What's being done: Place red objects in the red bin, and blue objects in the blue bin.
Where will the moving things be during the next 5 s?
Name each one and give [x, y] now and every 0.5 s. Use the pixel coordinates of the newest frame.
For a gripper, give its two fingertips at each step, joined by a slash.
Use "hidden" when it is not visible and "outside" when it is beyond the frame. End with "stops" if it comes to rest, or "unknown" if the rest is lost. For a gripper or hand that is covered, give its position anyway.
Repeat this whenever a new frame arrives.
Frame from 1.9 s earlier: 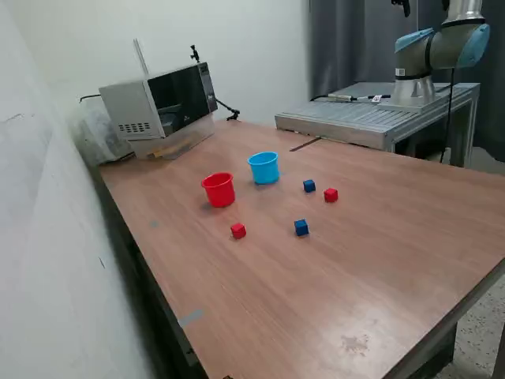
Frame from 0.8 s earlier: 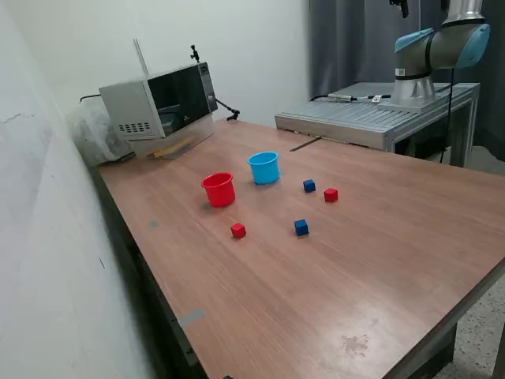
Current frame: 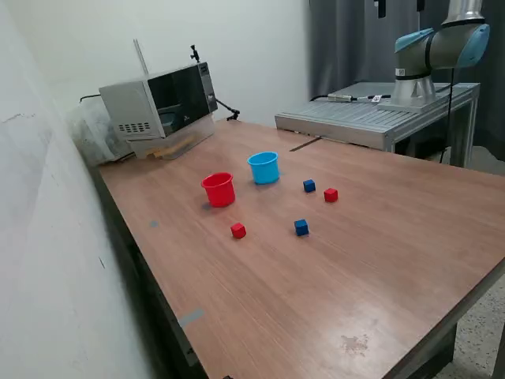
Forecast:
blue cube: [309, 186] [309, 186] [309, 186] [309, 186] [309, 186] [309, 186] [309, 186] [308, 183] [304, 170] [295, 151] [282, 139]
gripper: [384, 17]/[419, 11] [372, 36]/[403, 32] [354, 87]/[381, 89] [320, 130]/[338, 138] [303, 158]/[314, 170] [301, 167]/[312, 181] [300, 171]/[312, 185] [304, 180]/[309, 186] [304, 184]/[304, 184] [294, 149]/[294, 149] [268, 139]/[268, 139]

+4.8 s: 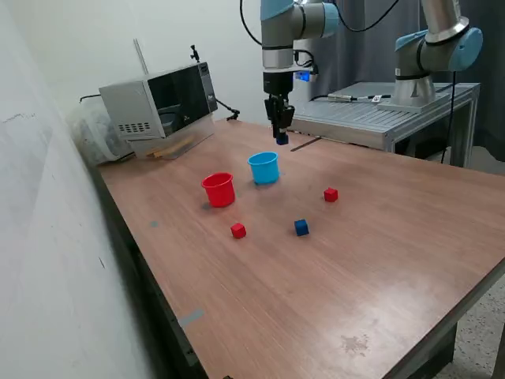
blue cube: [301, 227] [301, 227] [301, 227] [301, 227] [301, 227] [301, 227] [301, 227] [301, 227] [301, 227] [301, 227] [299, 202]
gripper: [281, 140]/[281, 140] [258, 142]/[258, 142] [258, 140]/[261, 145] [271, 116]/[285, 122] [324, 82]/[355, 81] [326, 78]/[354, 75] [308, 149]/[329, 158] [307, 193]/[325, 209] [301, 209]/[316, 227] [295, 213]/[310, 231] [300, 227]/[300, 227]

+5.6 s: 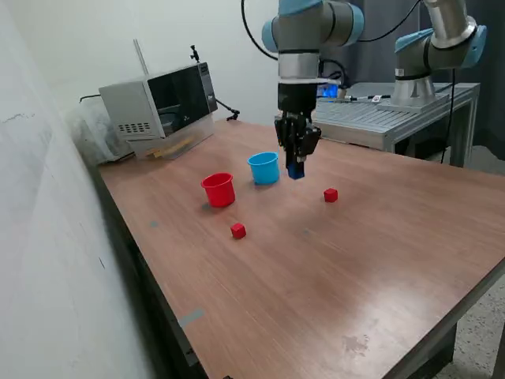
blue cube: [296, 171] [277, 144] [262, 138] hidden hidden hidden hidden hidden hidden hidden hidden
gripper: [295, 172]/[295, 172] [282, 140]/[282, 140] [259, 137]/[259, 137] [261, 139]/[261, 139] [261, 131]/[267, 141] [280, 100]/[299, 104] [334, 65]/[370, 64] [342, 109]/[379, 109] [328, 163]/[359, 168] [318, 176]/[345, 183] [316, 182]/[343, 190]

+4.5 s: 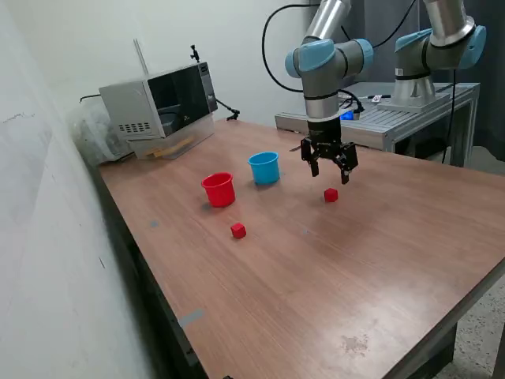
red cube: [331, 195] [331, 195] [330, 194] [329, 194] [323, 162] [280, 138] [239, 135] [215, 158] hidden hidden hidden
gripper: [318, 176]/[345, 183] [316, 182]/[343, 190] [330, 191]/[330, 191] [330, 191]/[330, 191] [324, 161]/[324, 161] [298, 125]/[298, 125] [226, 133]/[226, 133] [216, 155]/[216, 155] [218, 162]/[218, 162] [213, 150]/[222, 159] [226, 108]/[240, 113]

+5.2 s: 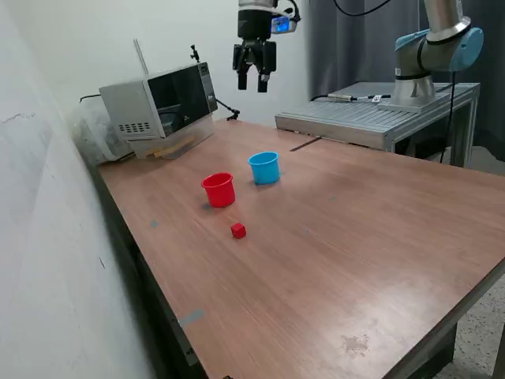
red cube: [238, 231] [238, 231] [238, 231] [238, 231] [238, 231] [238, 231] [237, 230] [234, 217] [230, 187] [226, 156] [218, 155]
gripper: [244, 89]/[263, 92] [272, 75]/[299, 75] [256, 116]/[282, 119] [236, 181]/[258, 191] [231, 209]/[250, 222] [231, 219]/[249, 233] [236, 229]/[236, 229] [238, 227]/[238, 227] [250, 180]/[250, 180] [241, 139]/[241, 139] [212, 157]/[212, 157]

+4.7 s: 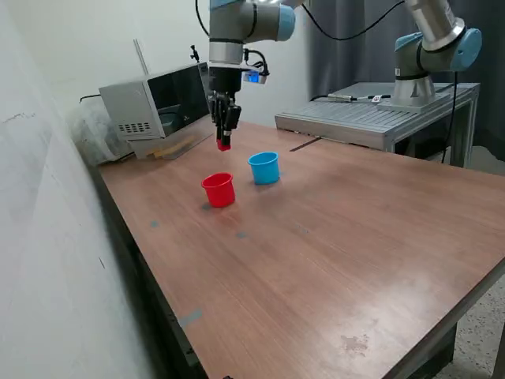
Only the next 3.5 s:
red cube: [224, 144] [214, 163] hidden hidden hidden hidden hidden hidden
gripper: [225, 143]/[225, 143] [210, 165]/[210, 165] [212, 169]/[212, 169] [225, 147]/[236, 155] [297, 75]/[320, 77] [366, 19]/[397, 14] [403, 10]/[437, 5] [406, 8]/[441, 3]

